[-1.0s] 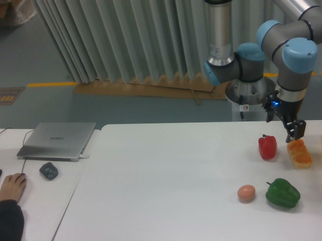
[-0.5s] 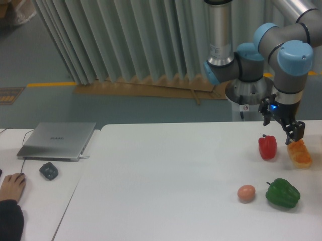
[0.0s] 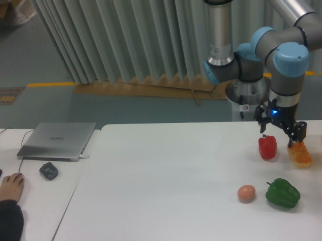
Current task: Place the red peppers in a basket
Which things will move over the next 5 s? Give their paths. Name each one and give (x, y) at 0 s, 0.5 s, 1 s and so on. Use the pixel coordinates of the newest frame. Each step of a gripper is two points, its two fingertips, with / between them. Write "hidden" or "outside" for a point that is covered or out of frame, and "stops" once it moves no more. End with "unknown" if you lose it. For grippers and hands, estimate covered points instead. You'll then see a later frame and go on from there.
gripper: (295, 143)/(269, 130) (301, 151)/(272, 144) (291, 148)/(264, 142) (289, 139)/(263, 133) (291, 145)/(265, 138) (289, 149)/(264, 143) (287, 149)/(262, 142) (282, 148)/(266, 143) (281, 146)/(269, 143) (297, 142)/(283, 138) outside

